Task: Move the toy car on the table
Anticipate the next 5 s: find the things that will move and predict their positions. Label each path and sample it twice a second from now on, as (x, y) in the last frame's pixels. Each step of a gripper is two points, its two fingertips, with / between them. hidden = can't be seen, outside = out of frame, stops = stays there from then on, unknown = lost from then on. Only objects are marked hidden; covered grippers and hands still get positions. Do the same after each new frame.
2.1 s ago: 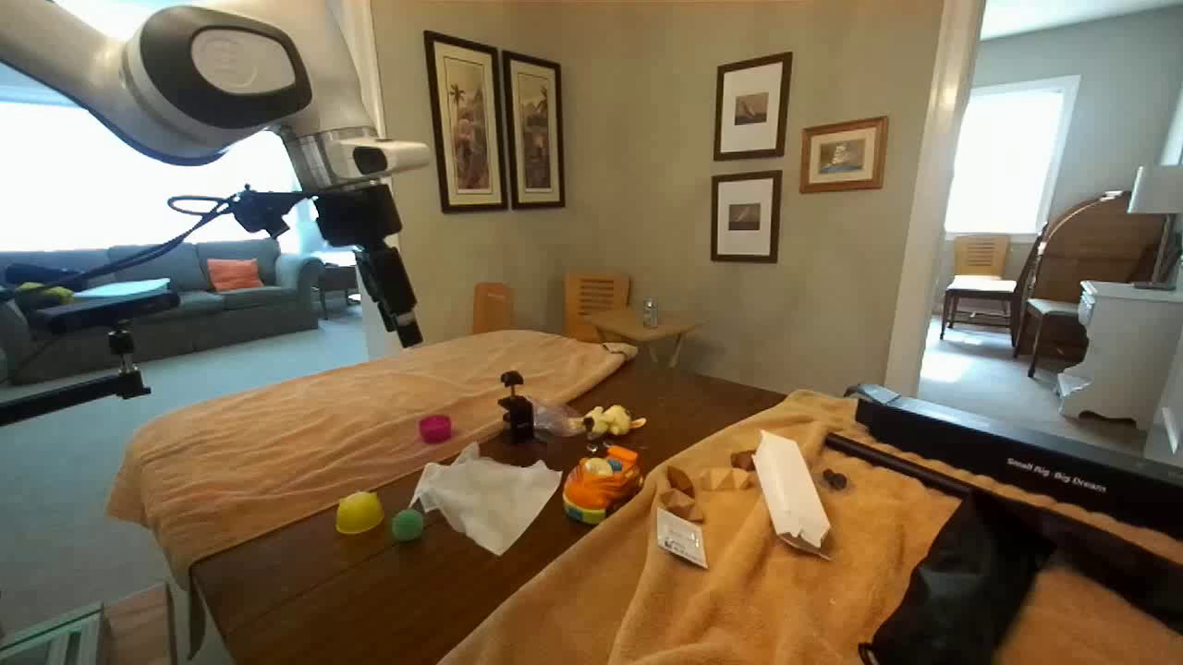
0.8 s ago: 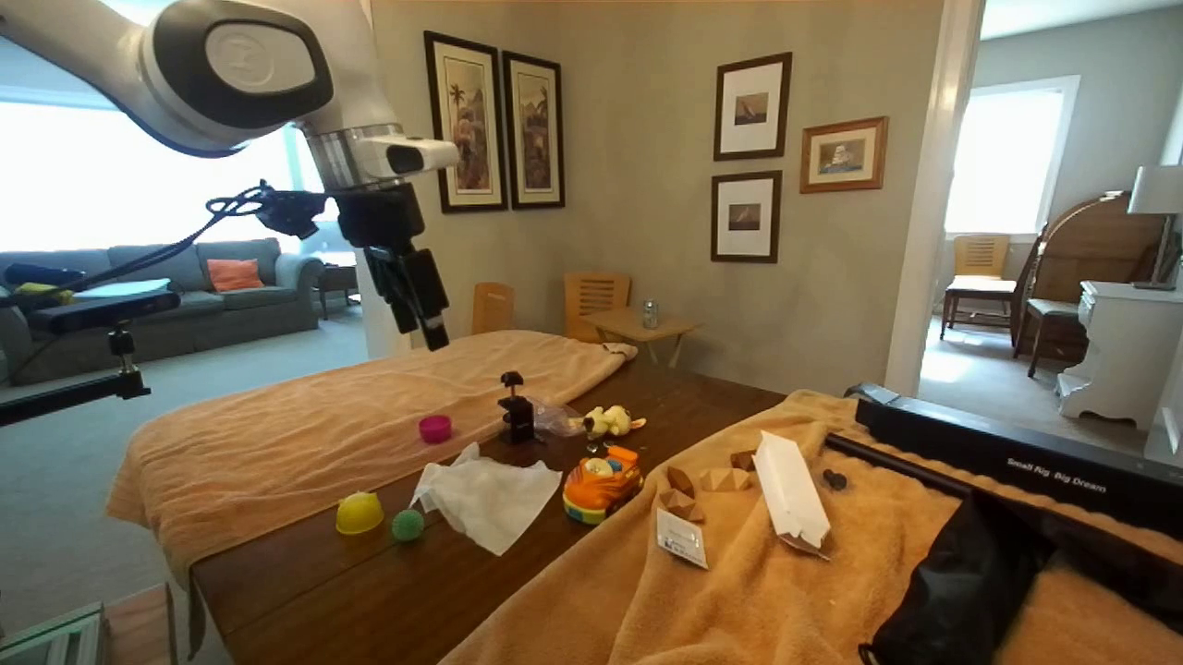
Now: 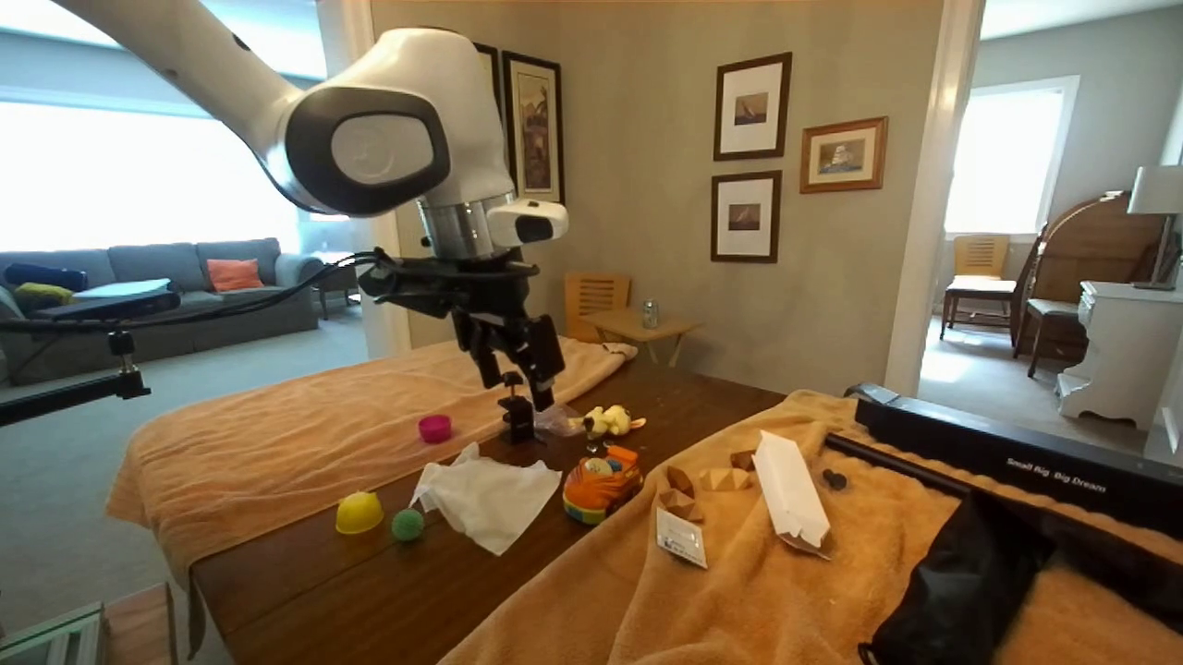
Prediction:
gripper: (543, 406)/(496, 386) (555, 417)/(509, 394) (599, 432)/(554, 406) (597, 448)/(551, 423) (609, 457)/(562, 433) (613, 464)/(566, 440) (615, 452)/(569, 431) (637, 456)/(583, 439) (633, 471)/(582, 451) stops

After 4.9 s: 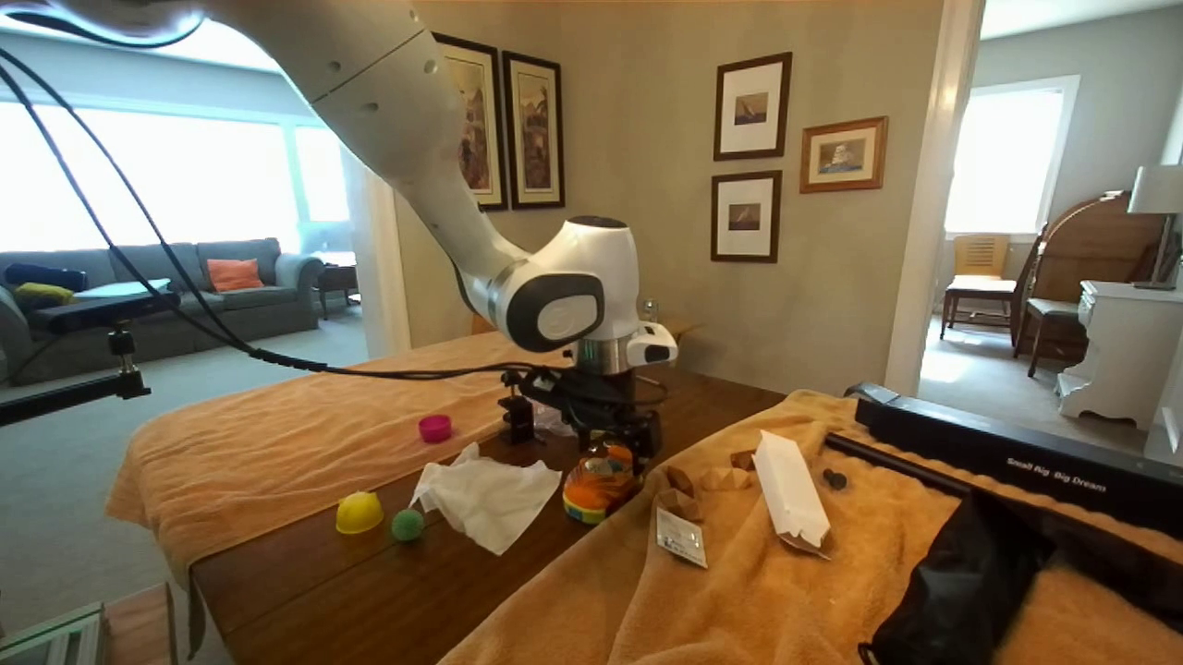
orange toy car: (603, 484) (603, 484) (603, 484) (604, 484) (603, 485) (600, 487) (595, 491) (581, 500) (567, 508) (554, 517) (540, 523)
gripper: (637, 473)/(588, 451) (642, 479)/(594, 456) (639, 485)/(592, 462) (633, 485)/(598, 468) (632, 485)/(597, 469) (629, 486)/(593, 471) (625, 489)/(591, 474) (611, 499)/(577, 483) (597, 508)/(563, 490) (586, 515)/(552, 497) (572, 521)/(538, 503)

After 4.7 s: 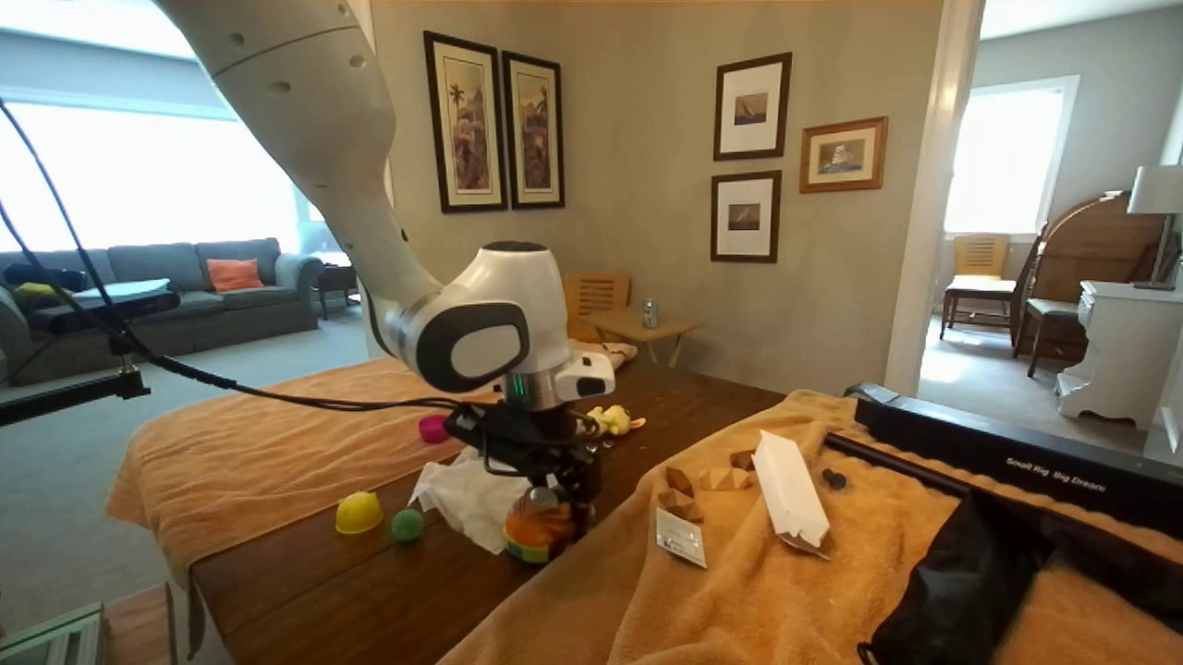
orange toy car: (547, 521) (533, 525) (521, 528) (516, 528) (516, 528) (519, 527) (536, 520) (557, 512) (577, 505) (595, 497) (610, 490)
gripper: (579, 518)/(545, 499) (566, 523)/(532, 504) (549, 522)/(516, 504) (545, 524)/(512, 505) (545, 524)/(513, 505) (548, 523)/(516, 503) (568, 517)/(536, 498) (588, 510)/(555, 492) (607, 504)/(574, 487) (626, 498)/(592, 482) (640, 492)/(606, 476)

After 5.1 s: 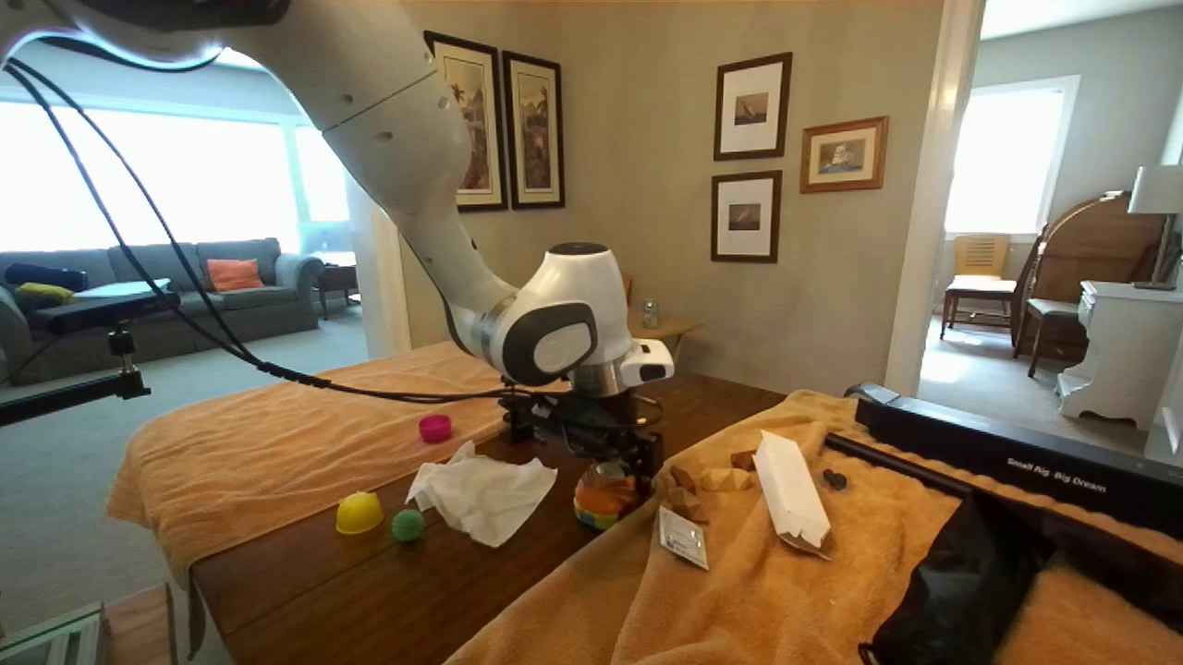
orange toy car: (612, 490) (626, 483) (636, 478) (645, 475) (636, 478) (628, 482) (610, 490) (589, 501) (577, 506) (570, 509) (563, 512)
gripper: (642, 491)/(607, 476) (655, 485)/(620, 470) (666, 479)/(632, 465) (674, 476)/(640, 462) (674, 476)/(640, 462) (668, 478)/(634, 464) (642, 492)/(609, 475) (620, 502)/(589, 483) (609, 508)/(578, 488) (599, 513)/(568, 492) (591, 515)/(561, 494)

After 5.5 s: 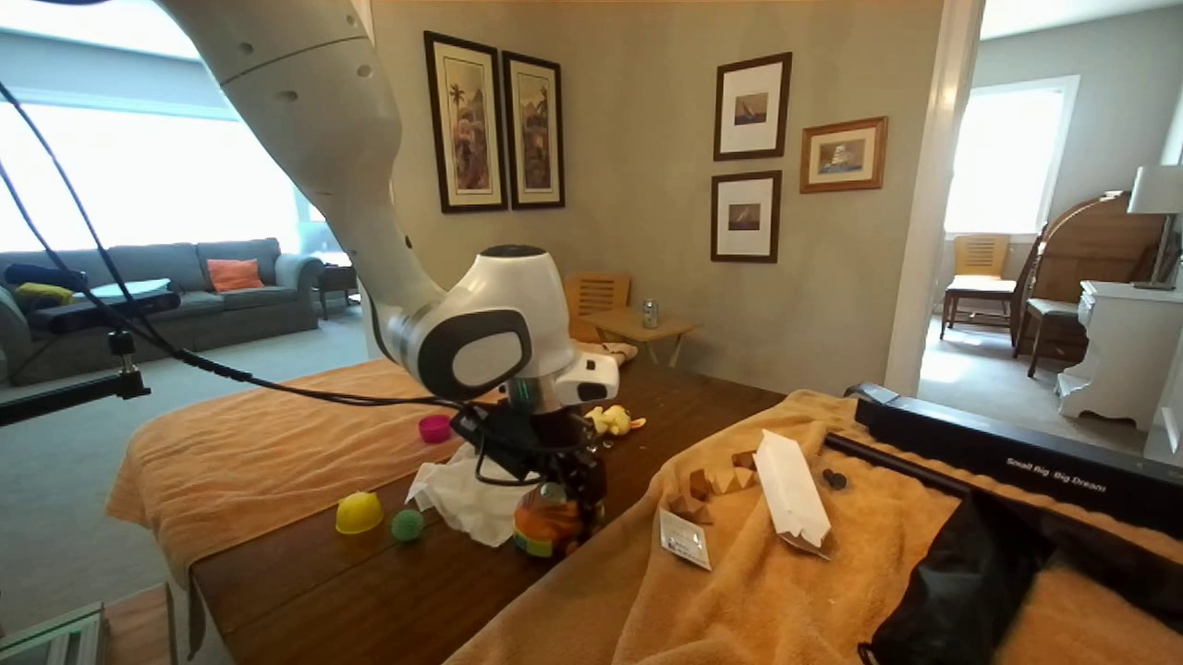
orange toy car: (556, 515) (545, 515) (534, 515) (525, 518) (504, 531) (452, 565) (350, 617) (255, 663) hidden hidden hidden
gripper: (587, 517)/(557, 496) (577, 521)/(538, 492) (561, 494)/(522, 467) (545, 453)/(507, 430) (523, 413)/(486, 395) (511, 402)/(474, 386) stops

